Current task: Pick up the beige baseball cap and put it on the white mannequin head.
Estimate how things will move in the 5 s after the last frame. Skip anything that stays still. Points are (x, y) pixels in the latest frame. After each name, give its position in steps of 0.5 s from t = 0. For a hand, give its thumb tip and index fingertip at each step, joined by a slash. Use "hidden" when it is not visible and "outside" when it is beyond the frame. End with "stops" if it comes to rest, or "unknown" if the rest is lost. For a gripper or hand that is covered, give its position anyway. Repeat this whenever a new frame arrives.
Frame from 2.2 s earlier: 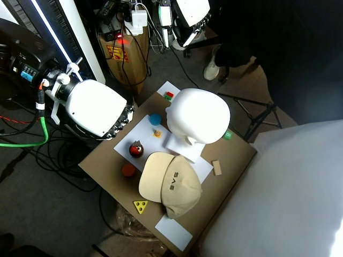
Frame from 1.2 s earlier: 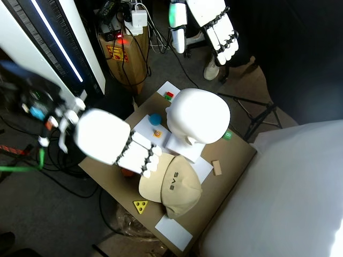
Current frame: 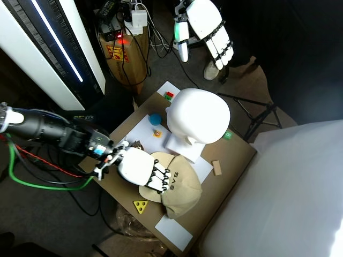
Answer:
beige baseball cap: (171, 183) (172, 183) (173, 184) (173, 183) (172, 183) (172, 184) (175, 189) (187, 184) (202, 176) (232, 147) (234, 122)
left robot hand: (155, 173)/(169, 174) (157, 176)/(172, 177) (160, 178)/(175, 179) (161, 179)/(175, 181) (164, 179)/(175, 181) (168, 179)/(179, 182) (181, 182)/(194, 188) (201, 171)/(218, 177) (224, 156)/(244, 163) (244, 110)/(265, 109) (228, 75)/(246, 66)
right robot hand: (185, 62)/(220, 69) (186, 68)/(221, 76) (188, 74)/(221, 83) (187, 77)/(219, 86) (183, 75)/(215, 84) (182, 74)/(213, 83) (182, 74)/(213, 83) (182, 73)/(213, 82) stops

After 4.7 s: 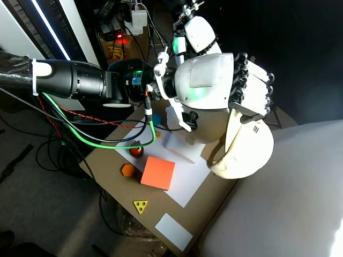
beige baseball cap: (243, 134) (227, 114) (213, 112) (202, 110) (196, 108) (192, 107) (193, 107) (191, 107) stops
left robot hand: (248, 87)/(270, 80) (215, 67)/(230, 56) (196, 79)/(208, 71) (183, 84)/(194, 79) (173, 83)/(184, 78) (167, 83)/(178, 77) (164, 87)/(176, 81) (151, 92)/(165, 86) (137, 86)/(165, 96) (137, 84)/(173, 113) (142, 96)/(166, 125)
right robot hand: (182, 71)/(212, 80) (182, 71)/(212, 80) (182, 71)/(212, 79) (183, 70)/(213, 78) (183, 70)/(213, 78) (183, 70)/(213, 78) (182, 70)/(212, 78) (181, 70)/(211, 78) (185, 69)/(216, 77) (198, 69)/(231, 76) (207, 61)/(234, 66)

